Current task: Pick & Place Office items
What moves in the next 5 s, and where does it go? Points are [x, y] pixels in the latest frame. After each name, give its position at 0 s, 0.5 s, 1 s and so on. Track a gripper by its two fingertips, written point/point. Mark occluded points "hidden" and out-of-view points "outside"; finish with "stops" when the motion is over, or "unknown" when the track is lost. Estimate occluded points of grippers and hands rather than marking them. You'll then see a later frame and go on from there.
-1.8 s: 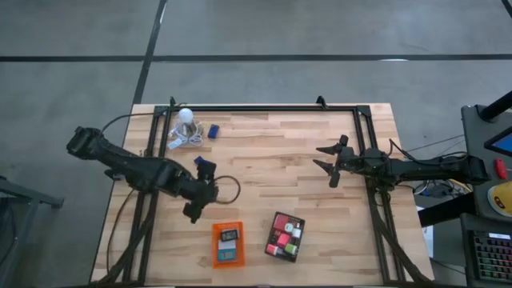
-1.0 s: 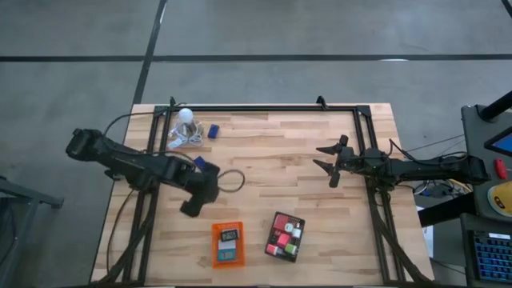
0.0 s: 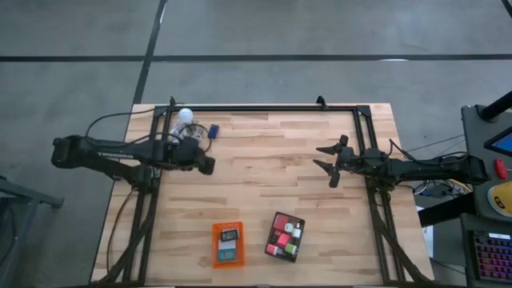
robot's left gripper: [196, 158]/[207, 161] [206, 161]/[214, 155] [199, 164]/[208, 157] [197, 166]/[205, 158] [196, 170]/[205, 162] [195, 165]/[204, 159] [196, 164]/[205, 157] [196, 162]/[201, 158] [197, 161]/[200, 159] [204, 155]/[208, 154] [220, 165]/[222, 167]

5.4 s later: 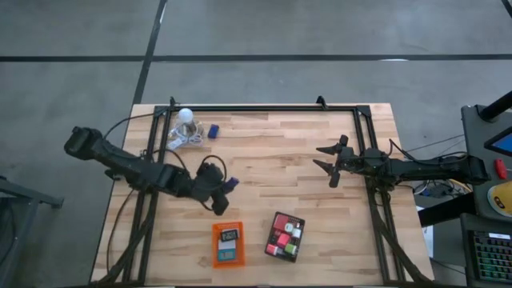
small blue box: [231, 184] [231, 204] [231, 224] [230, 233] [230, 235] [230, 237] [230, 242] [230, 247] stops
robot's left gripper: [231, 184]/[233, 188] [232, 205]/[234, 209] [232, 228]/[232, 232] [227, 232]/[228, 236] [224, 238]/[225, 242] [226, 238]/[228, 244] [226, 236]/[229, 247] [227, 212]/[232, 222] [221, 167]/[230, 173] [206, 143]/[216, 145] [208, 132]/[217, 135]

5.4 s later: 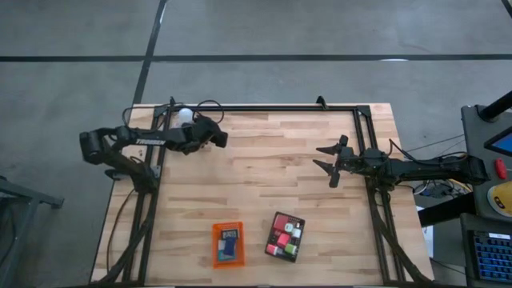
small blue box: hidden hidden hidden hidden hidden hidden hidden [233, 164] [234, 193] [232, 227] [228, 237]
robot's left gripper: [206, 129]/[215, 132] [209, 131]/[218, 134] [209, 132]/[218, 135] [210, 133]/[218, 135] [211, 133]/[218, 135] [214, 133]/[221, 136] [222, 139]/[228, 143] [230, 162]/[235, 168] [232, 188]/[236, 196] [231, 226]/[232, 235] [230, 236]/[231, 245]

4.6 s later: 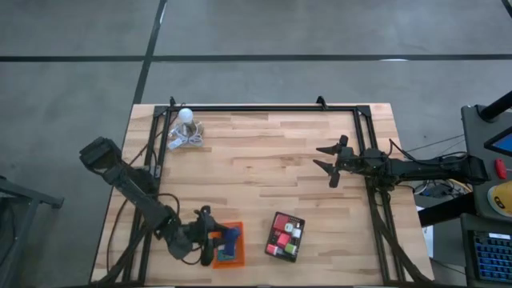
small blue box: [231, 234] [227, 238] [224, 240] [223, 240] [223, 240] [224, 243] stops
robot's left gripper: [230, 229]/[231, 239] [229, 238]/[230, 247] [225, 238]/[226, 247] [225, 238]/[226, 247] [224, 235]/[226, 248] [225, 236]/[227, 250] [232, 232]/[232, 249] [232, 225]/[232, 235] [245, 220]/[245, 221] [264, 186]/[264, 186] [260, 177]/[260, 177]

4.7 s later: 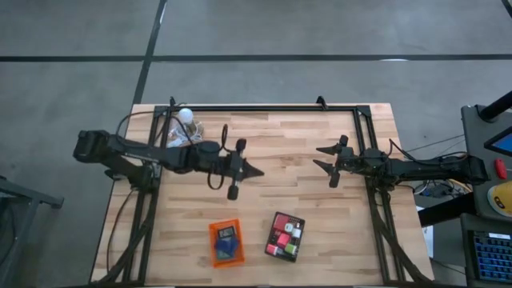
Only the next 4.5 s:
robot's left gripper: [263, 176]/[263, 176] [247, 177]/[247, 177] [214, 171]/[214, 171] [204, 171]/[204, 171] [200, 174]/[200, 174] stops

